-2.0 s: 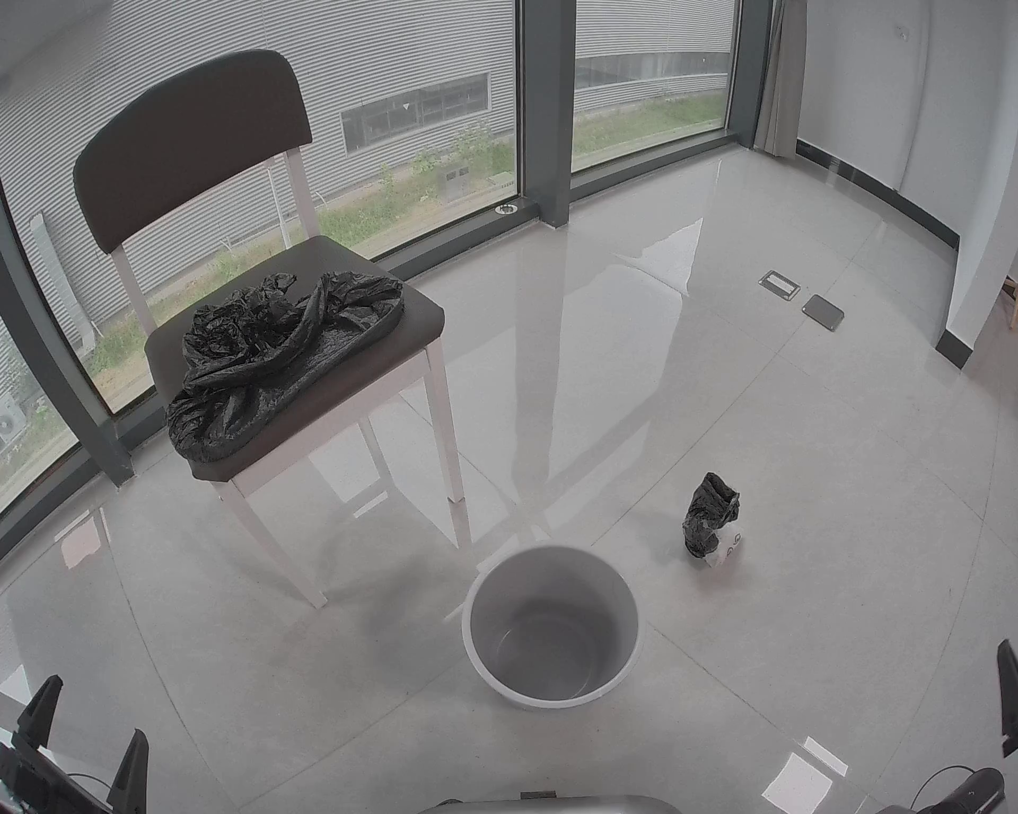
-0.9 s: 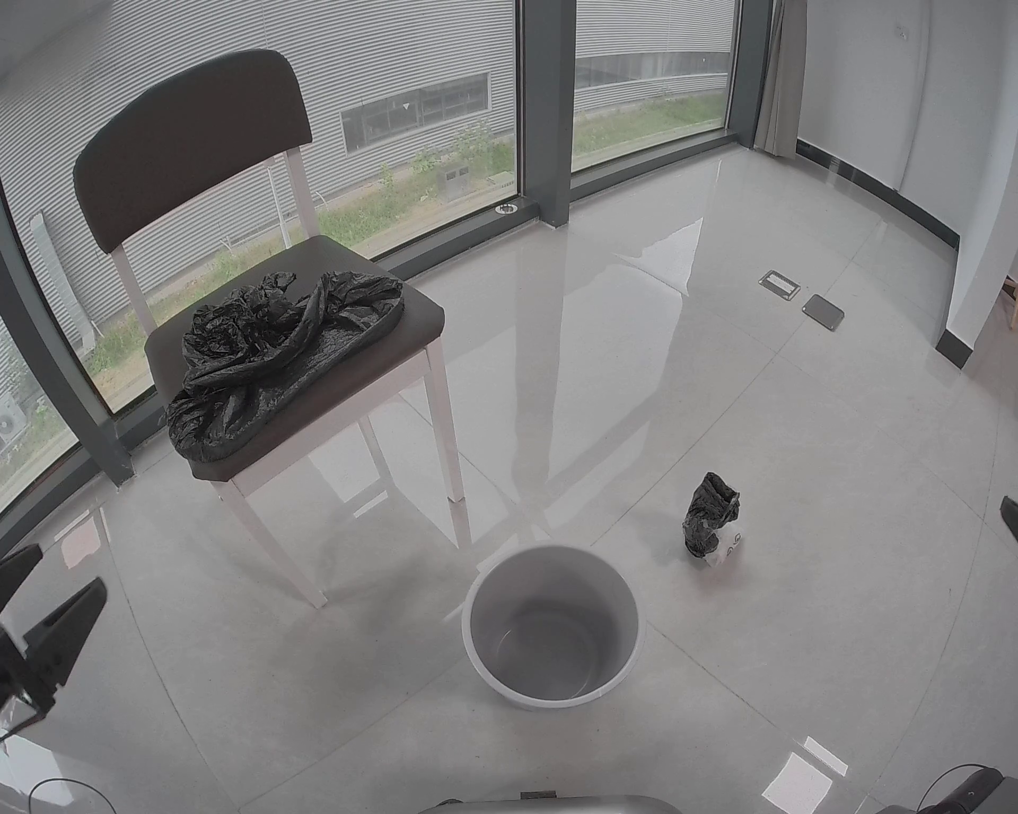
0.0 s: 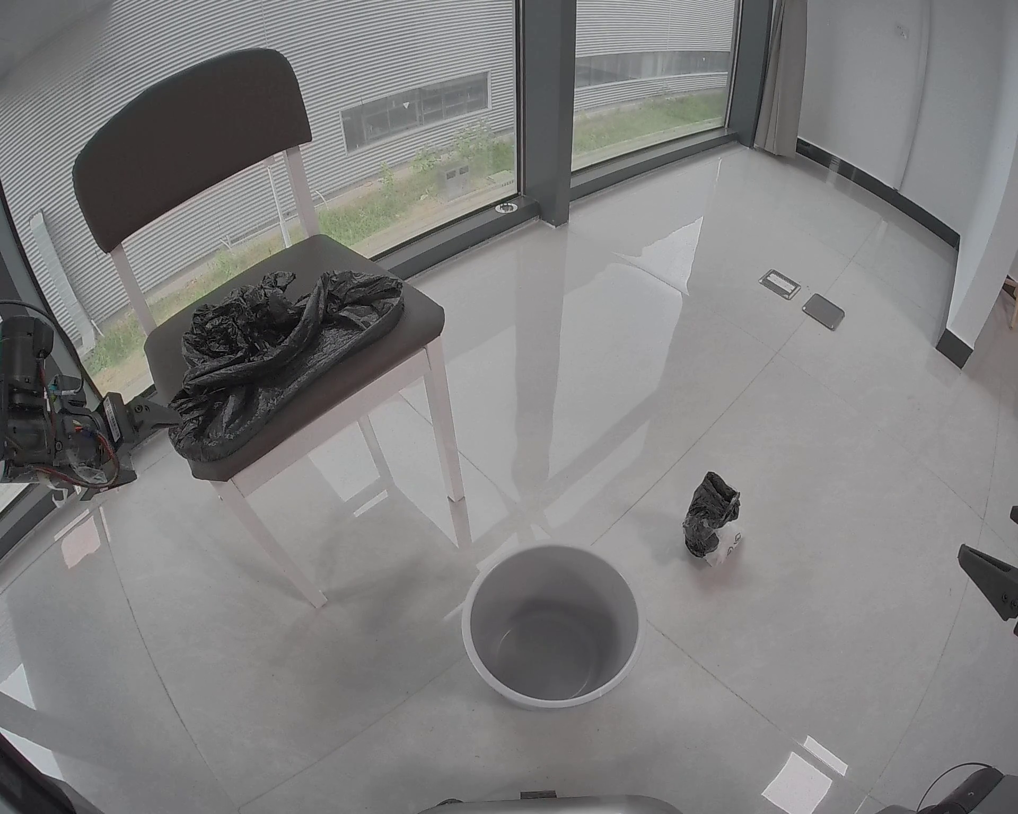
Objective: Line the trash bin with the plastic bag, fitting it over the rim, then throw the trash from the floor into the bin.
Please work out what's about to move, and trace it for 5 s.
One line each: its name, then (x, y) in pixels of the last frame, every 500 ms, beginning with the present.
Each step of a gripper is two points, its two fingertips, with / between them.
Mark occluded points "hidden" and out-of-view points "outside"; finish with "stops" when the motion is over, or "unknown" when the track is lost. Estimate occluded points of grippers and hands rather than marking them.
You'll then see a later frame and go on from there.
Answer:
black plastic bag: (278, 354) (278, 354) (278, 354) (281, 354) (285, 355) (301, 400) (316, 479) (292, 445) (323, 405) (304, 389) (302, 382)
robot's left gripper: (132, 475)/(177, 425) (153, 447)/(193, 394) (167, 447)/(209, 396) (182, 447)/(210, 415) (202, 434)/(204, 432) (250, 397)/(253, 396) (260, 364)/(263, 363) (268, 323)/(271, 321) (284, 250)/(288, 246) (291, 232)/(294, 228) (288, 191)/(291, 187)
robot's right gripper: (966, 538)/(1015, 507) (976, 535)/outside (989, 545)/outside (991, 545)/outside (991, 542)/outside (944, 477)/(994, 452) (807, 470)/(871, 440) (653, 470)/(733, 449) (526, 481)/(613, 463) (474, 510)/(565, 486) (439, 523)/(525, 501)

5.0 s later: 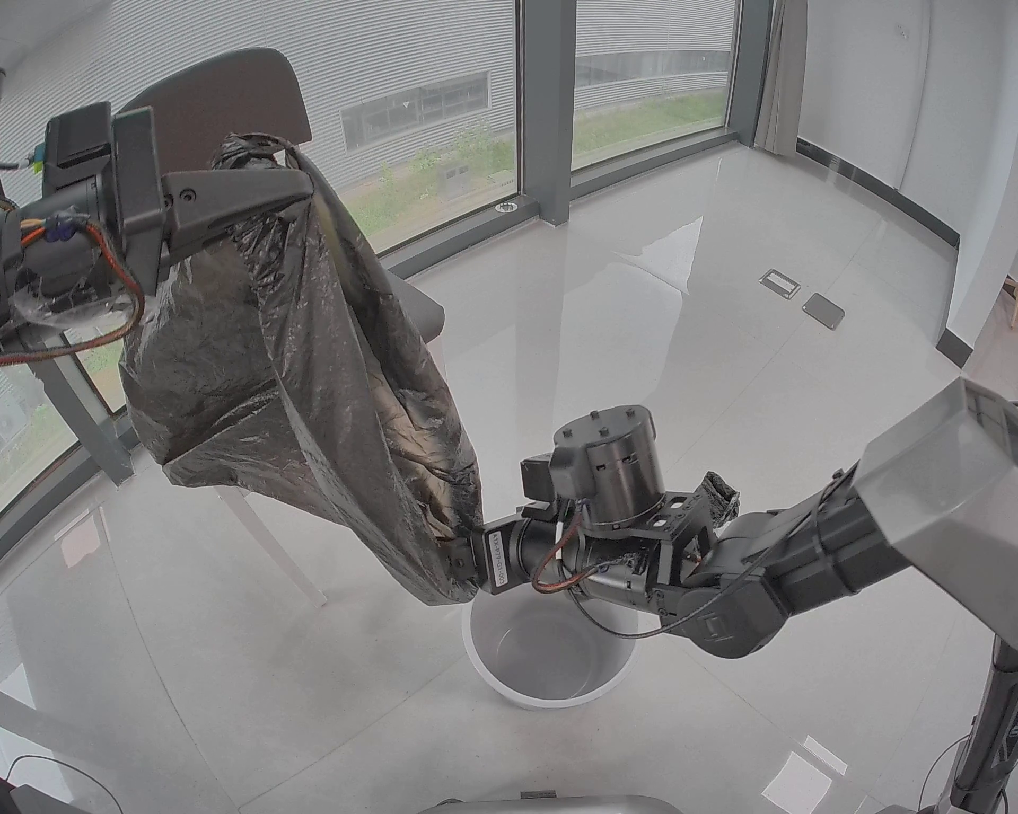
black plastic bag: (302, 382) (302, 429) (433, 509) (563, 596) (583, 619) (584, 631) (579, 639) (570, 639) (547, 637) (541, 630) (544, 639)
robot's left gripper: (288, 191)/(291, 187) (291, 186)/(294, 181) (370, 381)/(374, 379) (426, 565)/(430, 566) (466, 584)/(470, 584) (484, 601)/(488, 602) (483, 627)/(487, 628) (473, 629)/(477, 631) (458, 623)/(461, 625) (459, 579)/(466, 580) (430, 537)/(508, 544)
robot's right gripper: (439, 523)/(525, 501) (492, 551)/(496, 550) (615, 604)/(618, 602) (712, 607)/(715, 606) (714, 618)/(717, 617) (699, 615)/(702, 614) (680, 626)/(683, 625) (672, 623)/(675, 622) (641, 622)/(702, 597) (608, 601)/(671, 572) (573, 593)/(637, 560)

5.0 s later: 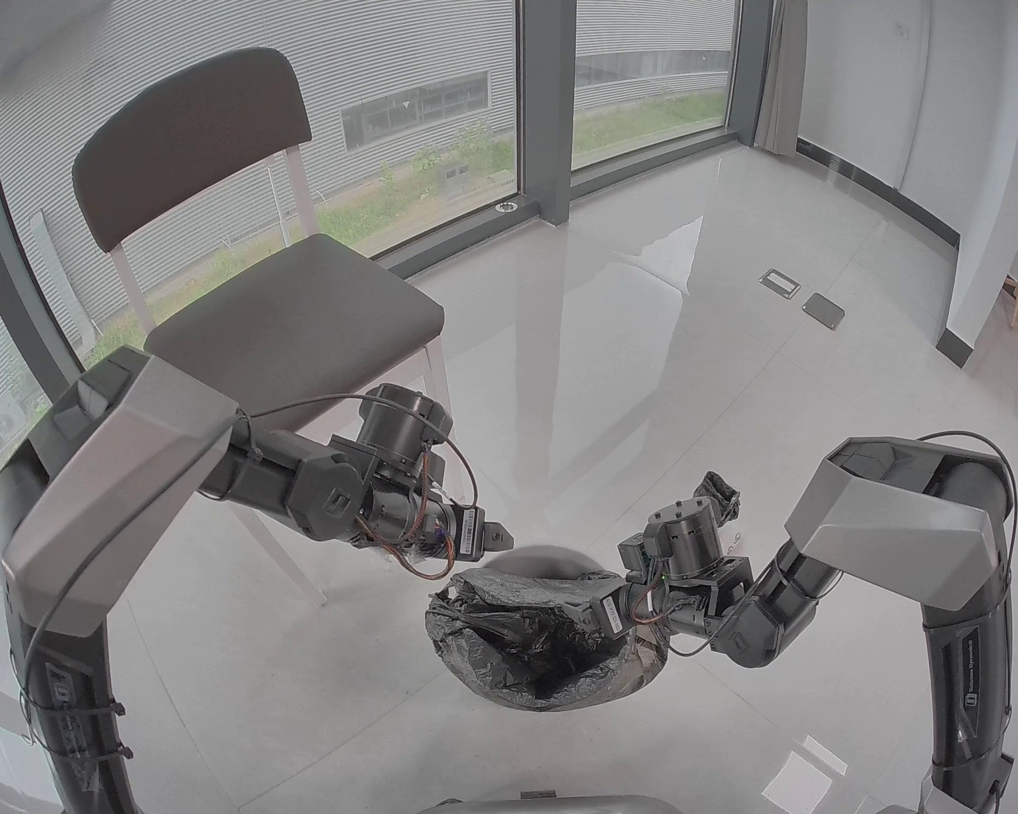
black plastic bag: (544, 639) (542, 639) (542, 639) (546, 617) (542, 607) (543, 611) stops
robot's left gripper: (430, 537)/(508, 544) (407, 505)/(493, 512) (396, 487)/(484, 493) (376, 495)/(465, 500) (355, 494)/(444, 498) (349, 500)/(439, 506) (327, 522)/(417, 530) (296, 525)/(383, 531) (296, 521)/(383, 527) (333, 523)/(422, 526) (355, 535)/(445, 538)
robot's right gripper: (573, 593)/(637, 560) (559, 609)/(618, 571) (585, 589)/(588, 587) (589, 523)/(592, 522) (579, 491)/(605, 477) (585, 495)/(644, 464) (582, 519)/(639, 489) (579, 495)/(639, 466) (688, 476)/(746, 456) (746, 495)/(798, 483) (732, 488)/(782, 480)

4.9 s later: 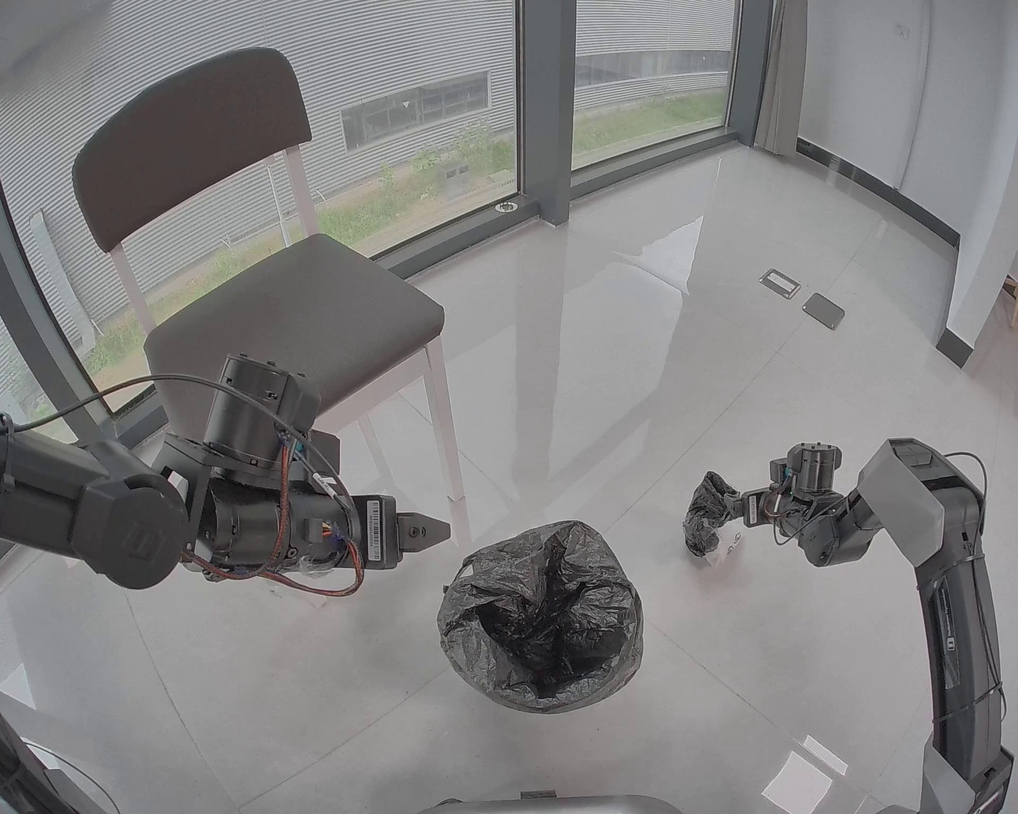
black plastic bag: (542, 617) (542, 617) (542, 617) (542, 617) (542, 617) (542, 627) (542, 652) (542, 668) stops
crumpled black and white trash: (713, 518) (713, 518) (713, 518) (711, 510) (710, 510) (712, 525) (715, 545) (717, 556) (717, 556) (704, 505) (648, 467)
robot's left gripper: (353, 534)/(443, 537) (360, 536)/(450, 539) (365, 537)/(457, 541) (360, 535)/(453, 537) (351, 539)/(445, 542) (349, 549)/(443, 556) (345, 550)/(441, 558) (341, 556)/(437, 564) (339, 556)/(434, 564) (338, 556)/(433, 563) (332, 562)/(426, 566)
robot's right gripper: (736, 491)/(786, 483) (718, 488)/(767, 483) (707, 536)/(755, 530) (728, 515)/(730, 515) (708, 502)/(755, 495) (712, 494)/(760, 487) (710, 501)/(758, 494) (707, 517)/(755, 509) (718, 527)/(730, 525) (725, 501)/(727, 501) (664, 408)/(667, 407)

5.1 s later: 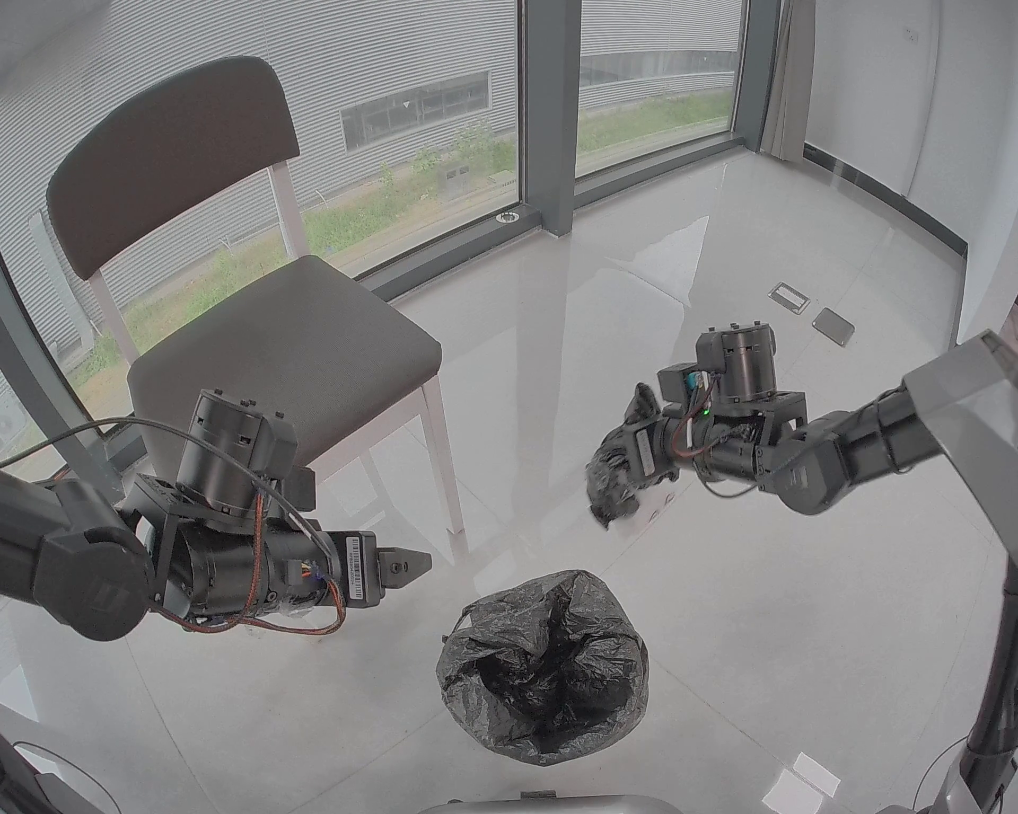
crumpled black and white trash: (625, 464) (573, 647) (547, 663) (544, 703) stops
robot's left gripper: (330, 564)/(423, 568) (309, 557)/(399, 554) (309, 544)/(398, 542) (298, 546)/(386, 545) (232, 461)/(315, 450) (62, 453)/(132, 445) outside outside outside/(3, 779) (1, 662)/(61, 696) (46, 680)/(117, 717)
robot's right gripper: (637, 420)/(640, 419) (578, 595)/(582, 592) (536, 616)/(540, 613) (502, 654)/(568, 606) (597, 534)/(674, 498) (848, 437)/(925, 406) outside outside outside (982, 658)/outside (992, 647)/outside

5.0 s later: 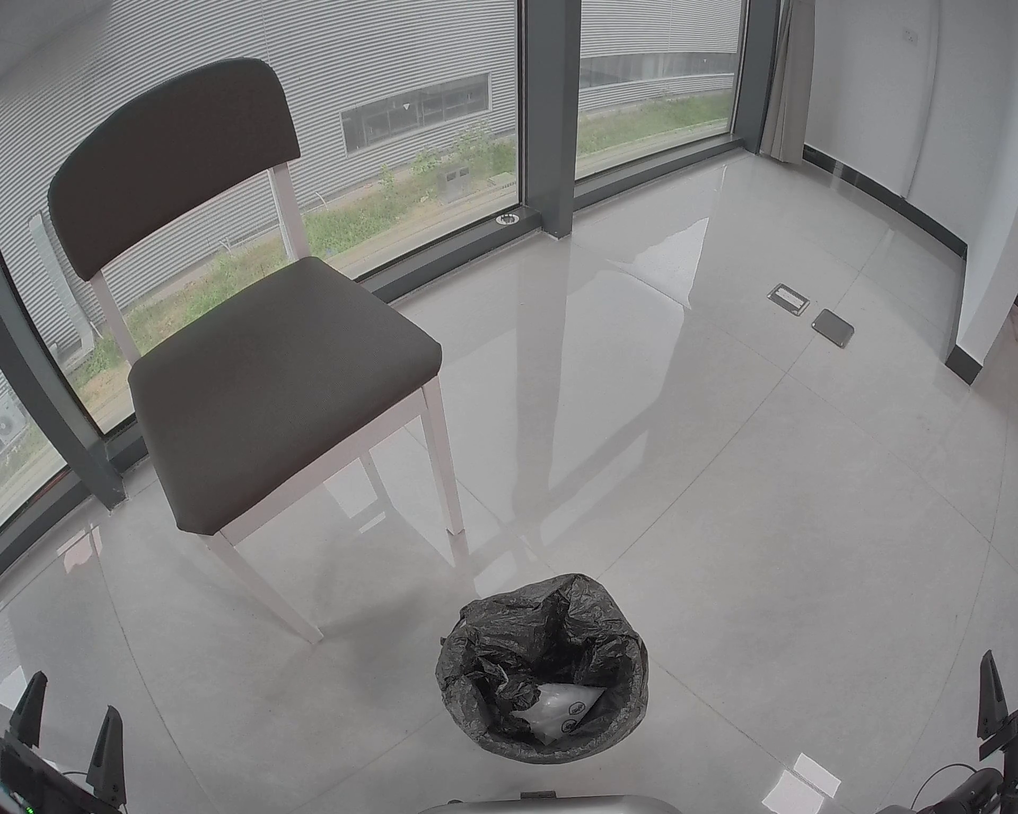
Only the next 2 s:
robot's right gripper: (992, 647)/outside (997, 642)/outside (960, 678)/(1015, 641) stops

